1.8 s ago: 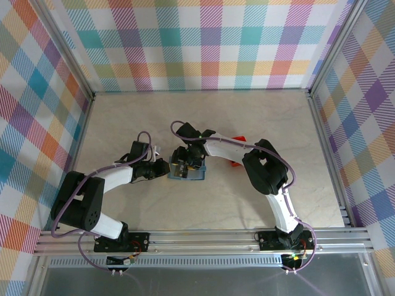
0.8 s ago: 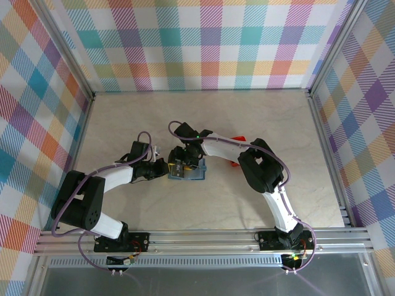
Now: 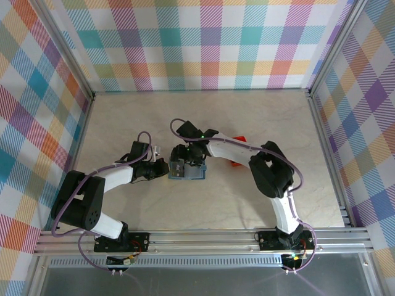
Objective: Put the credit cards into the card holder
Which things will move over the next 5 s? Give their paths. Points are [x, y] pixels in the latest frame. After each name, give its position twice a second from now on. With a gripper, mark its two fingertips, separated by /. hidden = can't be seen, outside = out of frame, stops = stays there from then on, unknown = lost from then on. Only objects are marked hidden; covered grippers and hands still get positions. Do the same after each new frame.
robot's right gripper: [176, 161]/[189, 163] [178, 163]/[192, 163] [182, 168]/[197, 167] [192, 168]/[207, 168] [195, 167]/[210, 165] [196, 167]/[211, 164] [205, 169]/[220, 166] [210, 169]/[225, 167] stops

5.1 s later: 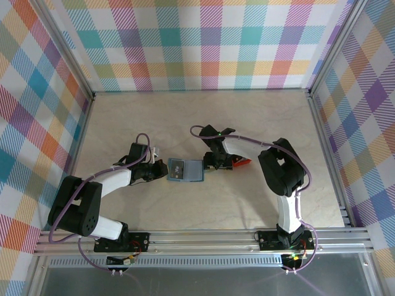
robot's right gripper: [210, 169]/[225, 168] [193, 157]/[206, 157] [188, 167]/[201, 168] [188, 168]/[201, 168] [188, 169]/[201, 169] [189, 166]/[202, 166] [187, 167]/[201, 168] [185, 168]/[198, 168] [180, 165]/[192, 166] [186, 163]/[198, 164] [186, 165]/[200, 166]

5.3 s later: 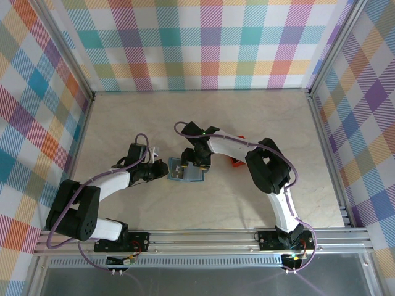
black credit card with gold print: [177, 169] [177, 169] [177, 169] [175, 170] [174, 171] [171, 174] stops
robot's left gripper: [167, 170]/[168, 170] [167, 170]/[168, 170] [167, 170]/[168, 170] [164, 170]/[169, 168] [161, 172]/[164, 170] [162, 177]/[163, 176] stops
robot's right gripper: [186, 166]/[200, 167] [181, 165]/[194, 167] [177, 164]/[189, 166] [175, 163]/[188, 166] [174, 164]/[187, 167] [169, 165]/[182, 168] [169, 166]/[182, 169] [166, 169]/[178, 171] [164, 168]/[176, 170] [164, 166]/[176, 169] [164, 146]/[176, 150]

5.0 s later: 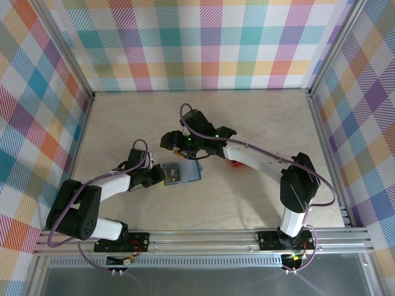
robot's left gripper: [164, 176]/[164, 176] [164, 176]/[164, 175] [163, 176]/[164, 175] [163, 176]/[164, 175] [163, 176]/[164, 176] [162, 172]/[165, 171] [159, 174]/[162, 173] [152, 175]/[155, 173] [149, 175]/[152, 173] [151, 172]/[154, 170] [162, 160]/[168, 157]
robot's right gripper: [163, 146]/[175, 151] [178, 166]/[192, 166] [181, 168]/[196, 167] [179, 170]/[193, 169] [177, 168]/[190, 168] [176, 169]/[190, 169] [178, 169]/[192, 168] [169, 168]/[182, 168] [163, 168]/[176, 170] [168, 163]/[181, 165] [231, 131]/[243, 132]

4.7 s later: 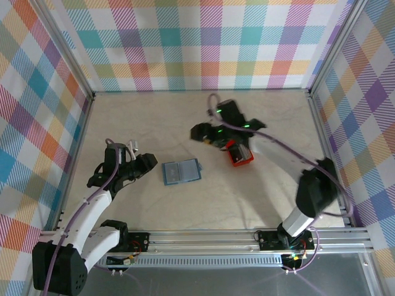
red tray of cards: [238, 151] [238, 151] [238, 151] [238, 151] [239, 151] [240, 150] [242, 149] [245, 147] [251, 143] [256, 142] [250, 144]
black credit card: [235, 153] [235, 153] [235, 153] [235, 153] [236, 153] [237, 152] [239, 149] [242, 148] [248, 145] [252, 144] [247, 146]
robot's left gripper: [152, 162]/[156, 160] [171, 158]/[179, 155] [178, 154]/[189, 151] [180, 155]/[192, 152] [181, 156]/[194, 151] [180, 154]/[193, 149] stops
robot's right gripper: [192, 138]/[204, 141] [236, 145]/[248, 144] [236, 151]/[245, 147] [237, 153]/[246, 149] [237, 153]/[247, 148] [236, 154]/[244, 148] [240, 148]/[245, 144] [243, 143]/[245, 142] [243, 142]/[245, 141] [248, 141]/[248, 141] [241, 143]/[241, 143]

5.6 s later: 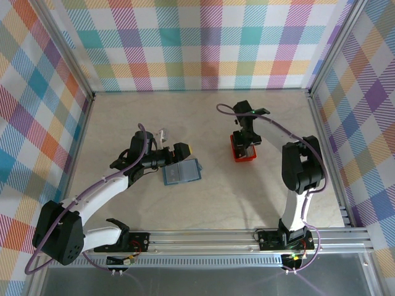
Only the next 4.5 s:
black credit card: [240, 149] [241, 148] [243, 147] [244, 146] [243, 144] [243, 137] [228, 123] [215, 112] [211, 115] [209, 115]
robot's left gripper: [177, 155]/[191, 151] [176, 155]/[191, 151] [176, 156]/[190, 152] [176, 155]/[191, 151] [176, 155]/[191, 152] [179, 156]/[192, 152] [192, 135]/[199, 129] [201, 124]/[202, 118] [206, 121]/[206, 119] [204, 120]/[204, 120]
robot's right gripper: [240, 146]/[252, 143] [243, 147]/[255, 142] [249, 143]/[252, 142] [249, 142]/[249, 142] [245, 140]/[245, 140] [245, 132]/[245, 132] [235, 108]/[235, 108] [224, 110]/[224, 110] [219, 113]/[219, 113] [217, 117]/[220, 120]

